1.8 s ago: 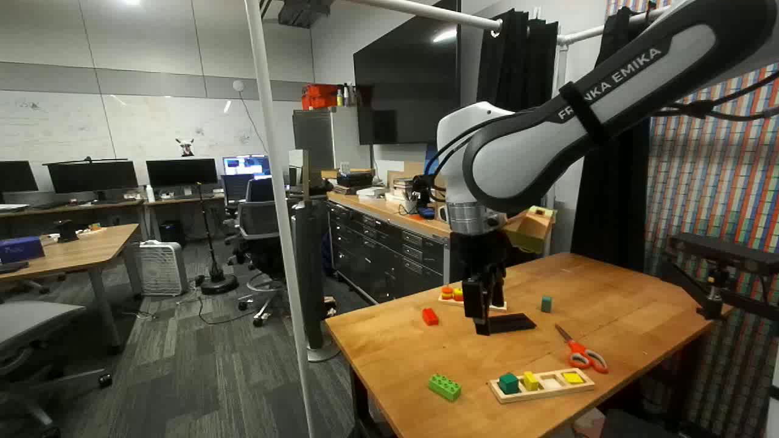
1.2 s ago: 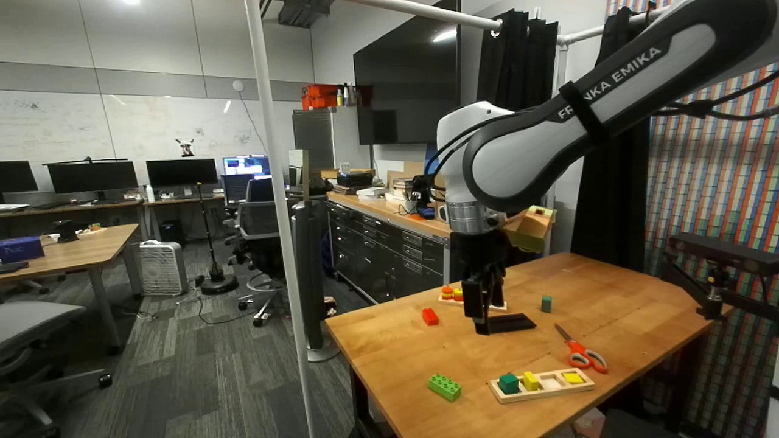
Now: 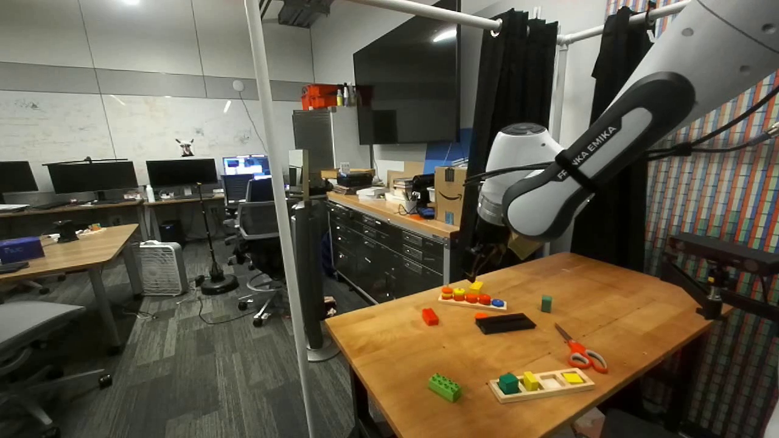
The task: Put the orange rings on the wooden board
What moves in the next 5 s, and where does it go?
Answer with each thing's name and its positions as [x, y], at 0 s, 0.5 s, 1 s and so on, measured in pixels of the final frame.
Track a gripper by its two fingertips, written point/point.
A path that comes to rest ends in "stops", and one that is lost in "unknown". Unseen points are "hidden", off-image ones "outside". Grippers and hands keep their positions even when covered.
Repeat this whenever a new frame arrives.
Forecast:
gripper: [493, 262]/[471, 280] [499, 264]/[472, 273] [493, 276]/[464, 278] [499, 280]/[471, 280] [504, 293]/[475, 293] [502, 306]/[473, 305] [499, 311]/[471, 310] [495, 314]/[468, 314] stops

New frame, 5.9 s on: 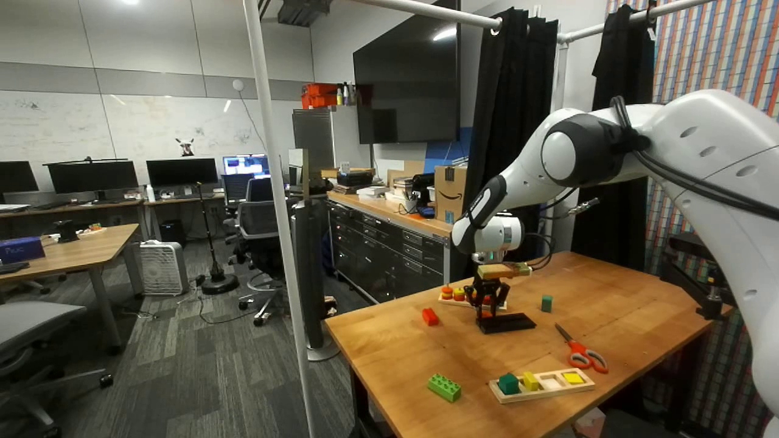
orange ring: [486, 314] [476, 305] [468, 291] [466, 287] stops
gripper: [493, 316]/[481, 317] [482, 305]/[471, 308] [474, 289]/[462, 292] stops

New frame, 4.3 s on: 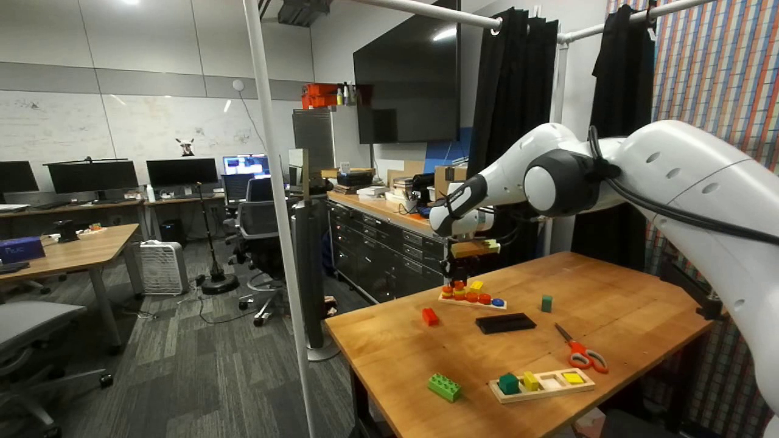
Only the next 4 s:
gripper: [465, 284]/[454, 286] [467, 286]/[456, 288] [470, 288]/[456, 290] [469, 277]/[446, 282] [462, 258]/[437, 263] [471, 261]/[444, 266] [491, 268]/[463, 273] [529, 289]/[502, 295] [561, 284]/[533, 290]

